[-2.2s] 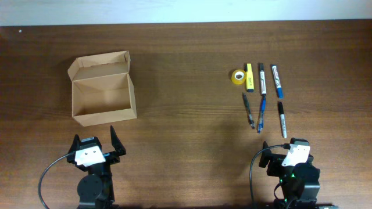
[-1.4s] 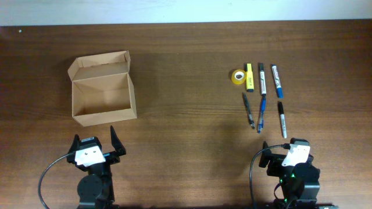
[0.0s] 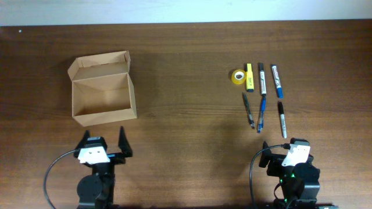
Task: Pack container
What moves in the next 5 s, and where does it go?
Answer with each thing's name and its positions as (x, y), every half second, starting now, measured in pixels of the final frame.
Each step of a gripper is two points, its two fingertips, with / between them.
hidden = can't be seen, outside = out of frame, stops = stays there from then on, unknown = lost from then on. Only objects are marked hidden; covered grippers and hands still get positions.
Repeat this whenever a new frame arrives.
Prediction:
open cardboard box: (103, 89) (103, 89) (103, 89) (105, 90) (109, 91) (113, 93) (147, 67) (166, 77) (170, 83) stops
robot's left gripper: (89, 132)/(120, 127) (95, 121)/(126, 116) (108, 57)/(140, 56) (122, 88)/(142, 85) (133, 97)/(136, 96) (141, 104)/(141, 104) (187, 80)/(187, 80) (197, 90)/(197, 90) (196, 96)/(204, 96) (209, 75)/(223, 75) (212, 95)/(227, 99)

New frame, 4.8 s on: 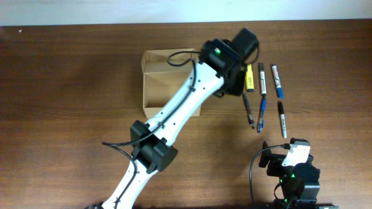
robot's left gripper: (220, 90)/(235, 92) (204, 86)/(221, 91) (91, 41)/(119, 39) (11, 71)/(53, 54) (50, 95)/(83, 85) (56, 99)/(88, 90) stops
robot's right gripper: (266, 143)/(294, 146) (266, 143)/(294, 146) (266, 143)/(294, 146) (265, 141)/(294, 143) (275, 110)/(308, 112) (230, 71)/(256, 70) (223, 81)/(248, 76) (228, 72)/(249, 69) (221, 77)/(242, 75) (215, 80)/(235, 77) (218, 81)/(238, 78)

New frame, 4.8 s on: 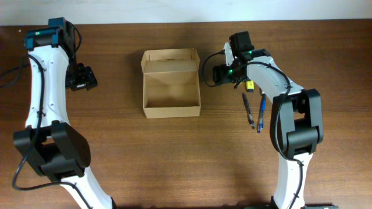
yellow tape roll: (238, 77) hidden (237, 84) (236, 64) hidden hidden hidden hidden (173, 102) stops
robot's right gripper: (215, 80)/(236, 77) (226, 82)/(238, 80) (234, 83)/(234, 83) (235, 65)/(235, 65) (187, 69)/(187, 69) (163, 89)/(163, 89) (168, 103)/(172, 97) (168, 87)/(178, 75) (250, 39)/(265, 37) (245, 66)/(259, 65) (242, 79)/(256, 78)

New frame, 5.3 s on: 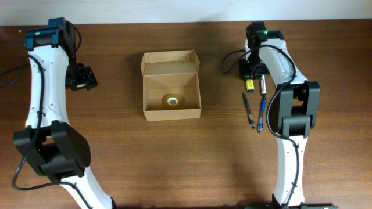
yellow highlighter: (249, 78) (244, 61) (206, 51) (168, 83) (165, 99) (164, 107) (164, 110) stops
robot's right gripper: (249, 79)/(250, 79) (247, 60)/(248, 60) (196, 50)/(197, 48) (166, 89)/(167, 87) (170, 105)/(170, 104) (172, 108)/(175, 94) (227, 38)/(244, 29) (256, 61)/(269, 61) (253, 75)/(266, 76) (260, 83)/(270, 83) (261, 84)/(262, 84)

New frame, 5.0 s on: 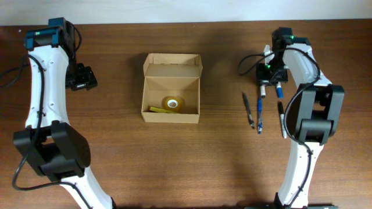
white marker with black cap: (262, 81) (221, 61) (175, 81) (174, 102) stops
white marker with blue cap: (277, 81) (277, 81) (277, 81) (277, 81) (277, 81) hidden (277, 81) (278, 81) (277, 82) (237, 56) (187, 69)
robot's right gripper: (261, 84)/(262, 84) (215, 47)/(215, 47) (172, 87)/(172, 87) (177, 106)/(177, 105) (172, 88)/(179, 76) (247, 32)/(262, 27) (273, 58)/(285, 58) (275, 75)/(285, 74) (279, 82)/(280, 82) (246, 43)/(246, 43) (167, 75)/(167, 75)

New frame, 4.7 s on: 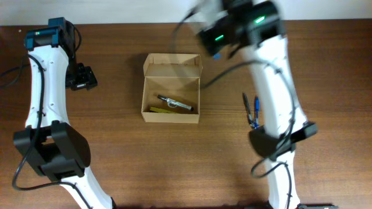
white marker with blue cap: (212, 38) (171, 89) (177, 107) (178, 111) stops
black ballpoint pen: (248, 110) (248, 110) (248, 110) (248, 110) (248, 110) (248, 110) (246, 102) (243, 92) hidden hidden (169, 103)
robot's right gripper: (200, 40)/(200, 40) (169, 90)/(169, 90) (175, 110)/(177, 102) (183, 79)/(189, 66) (271, 53)/(284, 51) (244, 96)/(253, 95) (242, 110)/(250, 108) (244, 99)/(244, 99) (181, 72)/(181, 72) (163, 95)/(163, 95) (167, 110)/(167, 97)

